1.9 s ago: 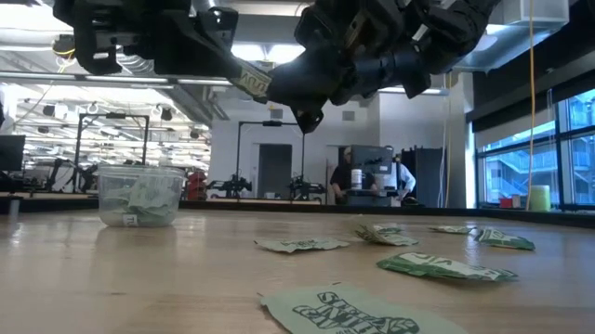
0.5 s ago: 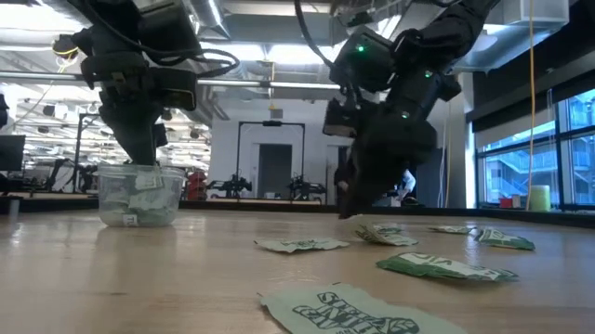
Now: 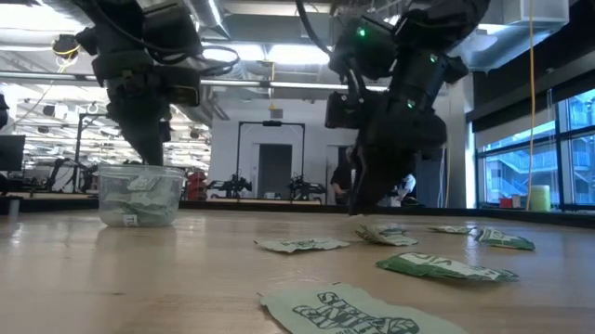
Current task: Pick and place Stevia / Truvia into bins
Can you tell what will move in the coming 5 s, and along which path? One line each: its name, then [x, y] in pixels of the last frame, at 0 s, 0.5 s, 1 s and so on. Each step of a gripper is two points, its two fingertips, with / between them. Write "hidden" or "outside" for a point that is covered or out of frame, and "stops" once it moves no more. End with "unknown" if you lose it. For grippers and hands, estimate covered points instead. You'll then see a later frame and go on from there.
green and white Truvia packet: [385, 229] [385, 229] [384, 229] [383, 229] [374, 224] [293, 108] [245, 34] [236, 25] [234, 25] [233, 32] [215, 71]
robot's left gripper: [160, 169]/[159, 165] [176, 153]/[175, 149] [178, 152]/[176, 148] [178, 152]/[176, 148] [210, 135]/[207, 132] [245, 97]/[233, 101] [259, 53]/[240, 66] [242, 34]/[221, 48] [239, 48]/[239, 48] [239, 48]/[239, 48] [218, 96]/[218, 96]
robot's right gripper: [353, 216]/[349, 215] [382, 221]/[377, 220] [390, 235]/[385, 233] [386, 234]/[383, 233] [373, 222]/[372, 222] [291, 106]/[289, 107] [255, 27]/[253, 33] [249, 20]/[247, 25] [246, 16]/[244, 21] [249, 18]/[244, 28] [306, 48]/[298, 61]

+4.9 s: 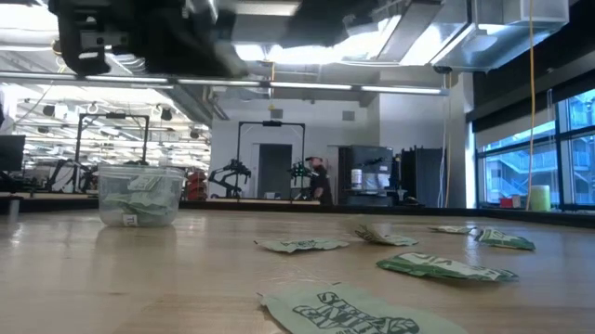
green and white Truvia packet: [227, 58] [170, 123] [152, 161] [145, 184] [145, 193] stops
green and white Truvia packet: [453, 229] [453, 229] [453, 229] [453, 229] [453, 229] [453, 229] [455, 228] [448, 227] [280, 90] hidden hidden
robot's left gripper: [232, 76]/[232, 76] [152, 131]/[152, 131] [129, 164]/[129, 164] [138, 154]/[135, 150] [171, 135]/[166, 131] [196, 111]/[193, 109] [194, 124]/[191, 122] [194, 125]/[191, 123] [207, 88]/[200, 86] [226, 39]/[208, 32] [254, 12]/[238, 4]
robot's right gripper: [291, 30]/[283, 45] [310, 74]/[306, 83] [308, 74]/[304, 83] [327, 88]/[321, 96] [408, 160]/[399, 163] [446, 217]/[438, 215] [443, 235]/[439, 232] [435, 234]/[435, 233] [271, 76]/[271, 76] outside outside

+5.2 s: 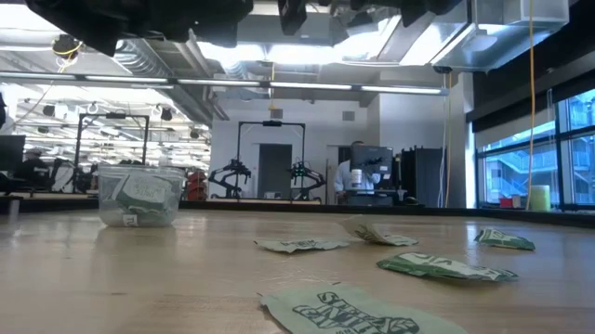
green and white Truvia packet: hidden hidden hidden [232, 11] [169, 121] [157, 152] [147, 176] hidden hidden hidden hidden
robot's left gripper: [250, 3]/outside outside outside [235, 22]/[233, 21] [164, 129]/[163, 127] [139, 161]/[139, 159] [141, 163]/[139, 156] [175, 133]/[171, 127] [183, 142]/[180, 138] [190, 138]/[188, 134] [190, 138]/[188, 134]
robot's right gripper: outside outside outside outside outside/[295, 10] [299, 11]/[291, 28] [304, 19]/[296, 36] [376, 87]/[365, 104] [473, 185]/[464, 193] [515, 241]/[510, 241] [515, 260]/[509, 259]

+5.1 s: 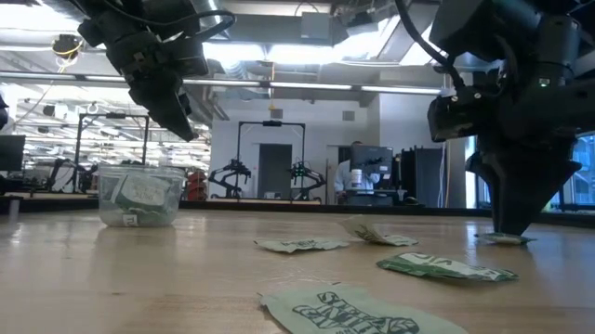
green and white Truvia packet: [505, 238] [500, 234] [423, 199] [306, 66] [270, 28] [263, 25] [267, 31] [239, 59] [179, 118] [152, 158] [149, 167]
robot's left gripper: [190, 138]/[188, 134] [190, 138]/[188, 134] [199, 131]/[196, 129] [234, 85]/[227, 79] [250, 73]/[240, 59] [262, 51]/[255, 34] [264, 48]/[260, 39] [259, 48]/[258, 46] [151, 134]/[150, 132] [137, 166]/[136, 165] [147, 162]/[144, 157]
robot's right gripper: [514, 265]/[508, 263] [511, 263]/[510, 263] [436, 195]/[436, 195] [316, 59]/[316, 59] [275, 14]/[275, 14] [277, 19]/[277, 19] [280, 25]/[280, 25] [283, 24]/[286, 28] [302, 31]/[305, 37] [305, 37]/[308, 42] [308, 41]/[311, 46]

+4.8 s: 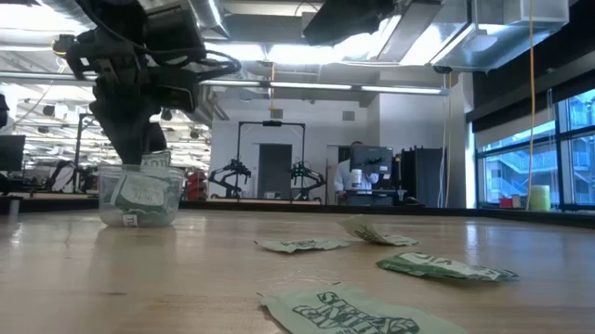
green and white Truvia packet: [152, 165] [144, 171] stops
pale green Stevia packet: [380, 234] [380, 234] [380, 234] [380, 234] [380, 234] [379, 234] [373, 235] [315, 81] [262, 35] [261, 33] [232, 77]
robot's left gripper: [138, 172]/[136, 170] [162, 160]/[160, 157] [194, 143]/[193, 141] [198, 141]/[197, 138] [198, 141]/[197, 139] [198, 141]/[197, 139] [199, 140]/[198, 138] [235, 106]/[229, 104] [262, 64]/[244, 62] [271, 41]/[261, 39] [255, 66]/[254, 66]
robot's right gripper: [306, 37]/[308, 43] [332, 64]/[331, 69] [357, 134]/[351, 141] [360, 161]/[348, 159] [360, 222]/[352, 210] [371, 253]/[364, 238] [369, 240]/[368, 239] [316, 67]/[316, 67] [268, 18]/[268, 18] [266, 14]/[266, 14] [296, 45]/[297, 50]

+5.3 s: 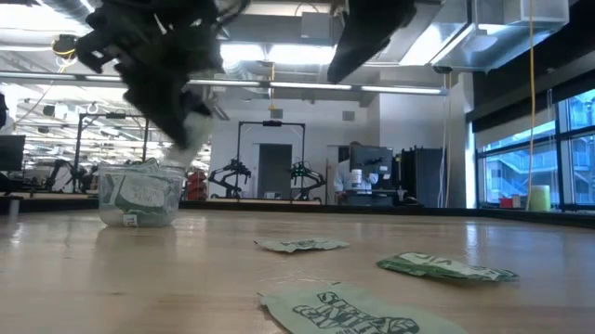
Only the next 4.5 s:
green and white Truvia packet: [143, 193] [132, 193] [120, 193] [113, 193] stops
green and white Truvia packet: [142, 172] [140, 176] [137, 180] stops
pale green Stevia packet: [189, 141] [167, 142] [146, 143] [132, 147] [128, 154] [131, 159] stops
pale green Stevia packet: [301, 245] [301, 245] [301, 245] [301, 245] [301, 245] [301, 245] [301, 245] [301, 245] [299, 238] [289, 178]
clear plastic bin: [140, 196] [135, 195] [129, 195] stops
robot's left gripper: [188, 146]/[187, 146] [171, 137]/[171, 136] [131, 149]/[130, 149] [125, 154]/[125, 154] [117, 165]/[116, 165] [114, 161]/[102, 159] [168, 111]/[159, 107] [190, 94]/[180, 90] [193, 94]/[184, 90] [214, 86]/[211, 79]
robot's right gripper: [334, 79]/[333, 84] [338, 125]/[338, 126] [328, 119]/[329, 121] [322, 115]/[324, 118] [322, 115]/[324, 118] [322, 113]/[323, 116] [324, 161]/[316, 167] [325, 238]/[319, 236] [322, 251]/[320, 249] [301, 178]/[301, 178]

